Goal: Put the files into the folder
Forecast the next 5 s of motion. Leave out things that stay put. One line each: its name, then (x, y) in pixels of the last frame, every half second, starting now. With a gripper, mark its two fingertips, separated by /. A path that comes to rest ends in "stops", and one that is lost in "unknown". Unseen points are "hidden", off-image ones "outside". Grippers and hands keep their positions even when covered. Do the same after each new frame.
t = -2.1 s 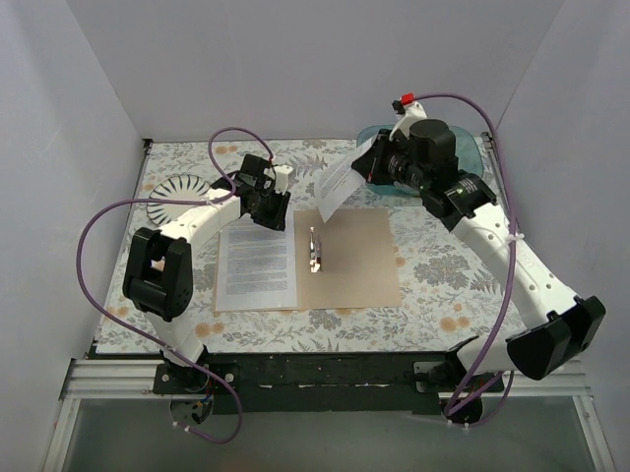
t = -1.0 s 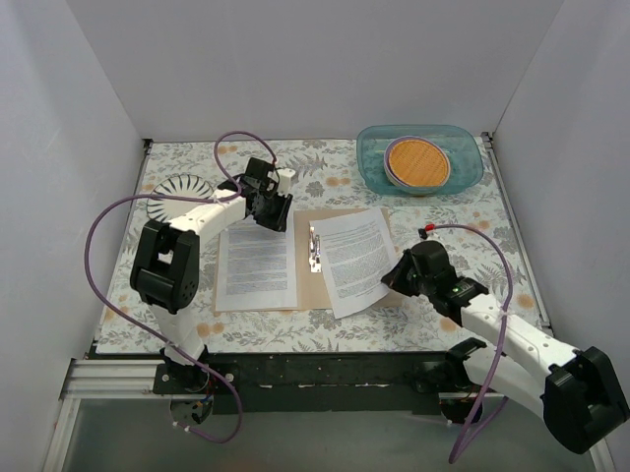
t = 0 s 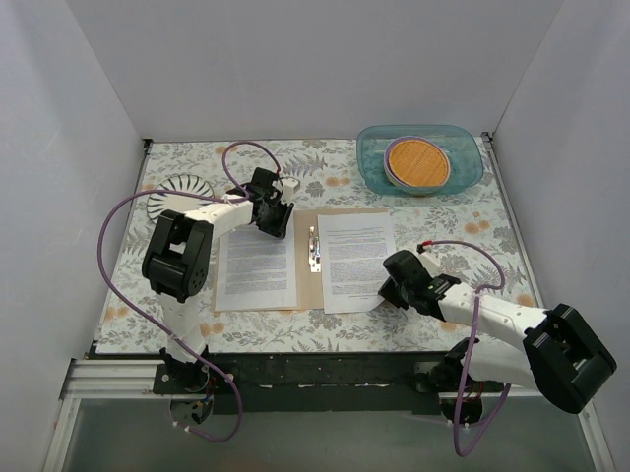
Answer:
robot's right gripper: (382, 291)/(382, 291) (376, 286)/(376, 286) (375, 284)/(375, 284) (373, 285)/(373, 285) (374, 284)/(374, 284) (374, 285)/(374, 285) (364, 280)/(380, 290) (363, 287)/(389, 302) (377, 298)/(406, 311) (379, 263)/(379, 263) (355, 240)/(355, 240)

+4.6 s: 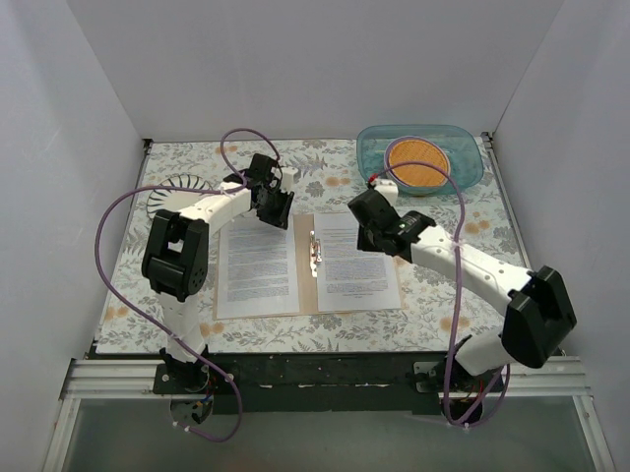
robot's left gripper: (284, 226)/(287, 228) (289, 230)/(292, 231) (291, 219)/(307, 223) (300, 225)/(315, 228) (303, 227)/(315, 229) (310, 232)/(317, 233) (312, 232)/(314, 233) (312, 231)/(315, 232) (313, 236)/(317, 236) (315, 248)/(318, 248) (323, 221)/(326, 222)
robot's right gripper: (366, 241)/(366, 241) (352, 241)/(352, 241) (341, 246)/(341, 246) stops

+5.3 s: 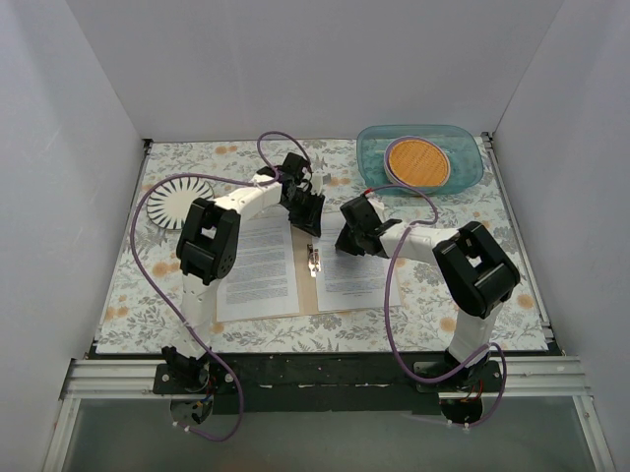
printed paper sheet: (355, 261) (352, 264) (350, 266) (348, 270) (347, 277) (346, 281) (346, 281) (348, 281) (350, 278) (352, 276) (355, 274)
printed paper sheet: (257, 268) (258, 257) (258, 254) (256, 255) (255, 258) (255, 259) (255, 259) (253, 266) (253, 273) (253, 276) (254, 278)
robot's right gripper: (339, 248)/(339, 248) (339, 248)/(339, 248) (339, 259)/(339, 259) (308, 240)/(308, 240) (304, 247)/(304, 247) (296, 251)/(296, 251) (293, 261)/(293, 261) (294, 267)/(294, 267) (298, 273)/(298, 273) (300, 278)/(300, 278) (299, 280)/(299, 280)

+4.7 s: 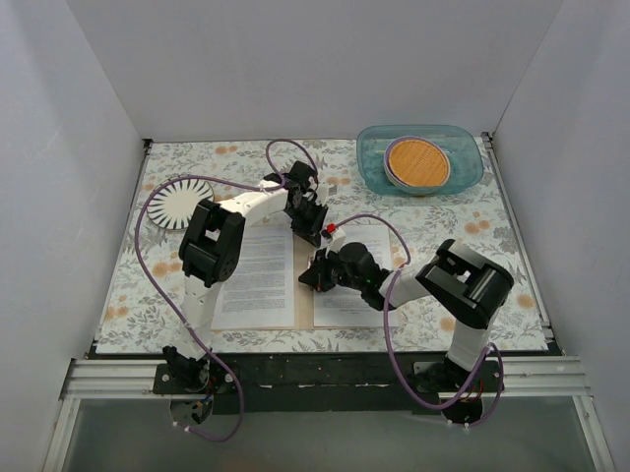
printed paper sheet: (353, 275) (355, 273) (356, 273) (358, 272) (358, 270) (358, 268) (357, 267) (355, 265) (353, 265) (357, 257) (358, 252)
printed paper sheet: (253, 277) (254, 278) (254, 279) (256, 281) (258, 283) (259, 285) (257, 283) (255, 280) (253, 278) (262, 286) (269, 291)
robot's left gripper: (317, 245)/(318, 246) (316, 245)/(317, 245) (315, 245)/(317, 245) (315, 245)/(317, 245) (314, 244)/(315, 244) (313, 244)/(314, 244) (310, 242)/(312, 242) (309, 240)/(310, 240) stops
robot's right gripper: (300, 279)/(300, 279) (300, 282)/(300, 282) (304, 279)/(304, 279) (303, 276)/(303, 276) (306, 278)/(306, 278) (308, 285)/(308, 285) (304, 284)/(304, 284) (301, 282)/(301, 282) (295, 280)/(295, 280) (306, 272)/(306, 272) (311, 270)/(315, 268)

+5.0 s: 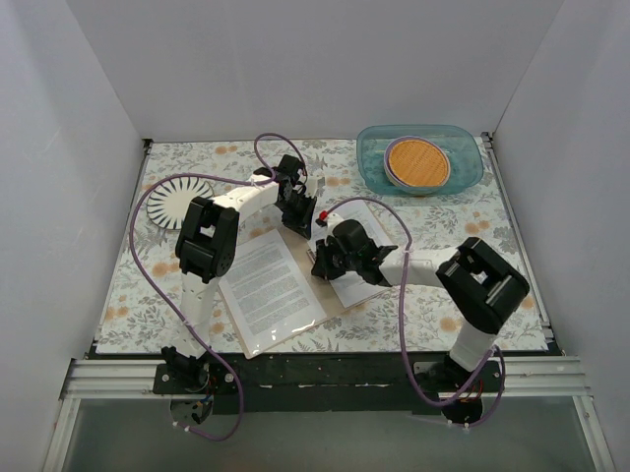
printed paper sheet: (358, 253) (354, 246) (351, 246) (349, 254) (350, 258) (350, 258) (347, 262) stops
tan folder with metal clip: (311, 271) (309, 268) (307, 269) (304, 276) (304, 280) (304, 280) (299, 282) stops
printed paper sheet: (269, 291) (268, 290) (266, 291) (263, 299) (263, 304) (263, 304) (256, 302) stops
robot's left gripper: (308, 237)/(309, 237) (303, 226)/(304, 226) (309, 215)/(310, 215) (308, 228)/(309, 229) (308, 232)/(309, 232) (307, 232)/(308, 233) (305, 236)/(306, 236) stops
robot's right gripper: (312, 271)/(314, 270) (304, 301)/(322, 273) (290, 336)/(297, 302) (280, 353)/(285, 318) (282, 367)/(284, 332) (276, 360)/(278, 340) (290, 306)/(290, 306) (279, 336)/(287, 303) (286, 365)/(286, 330) (283, 363)/(282, 333) (282, 362)/(280, 334)

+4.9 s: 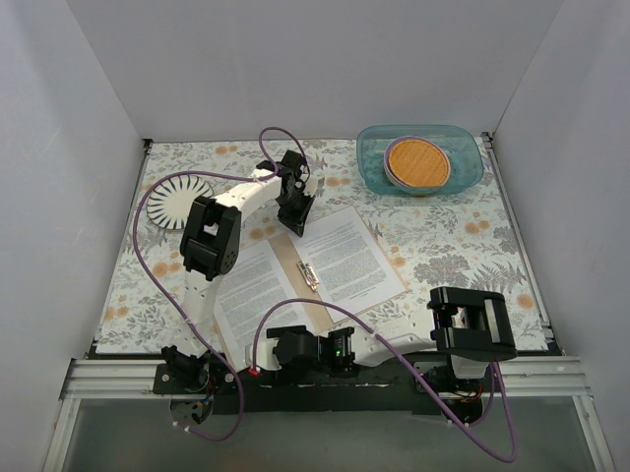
printed paper sheet: (348, 263) (348, 263) (348, 263) (348, 263) (347, 263) (347, 265) (356, 262) (369, 257) (359, 254) (326, 255) hidden
tan folder with metal clip: (299, 282) (299, 282) (299, 282) (299, 282) (299, 282) (298, 282) (309, 273) (322, 262) (324, 238) (297, 243) (303, 248)
printed paper sheet: (255, 301) (255, 301) (255, 301) (255, 301) (255, 301) (254, 299) (262, 284) (272, 265) (300, 213) hidden hidden
robot's left gripper: (302, 235)/(303, 236) (302, 235)/(303, 235) (302, 235)/(303, 235) (303, 235)/(303, 235) (303, 235)/(304, 235) (303, 235)/(304, 235) (303, 233)/(303, 234) (274, 141)/(283, 143) (205, 112)/(222, 112) (220, 174)/(232, 173) (232, 182)/(241, 181)
robot's right gripper: (281, 362)/(280, 334) (281, 360)/(280, 331) (264, 338)/(271, 305) (278, 351)/(282, 322) (281, 356)/(284, 327) (267, 351)/(270, 330) (260, 328)/(260, 328) (285, 303)/(285, 303) (285, 235)/(285, 235) (308, 252)/(308, 252) (329, 274)/(345, 283)

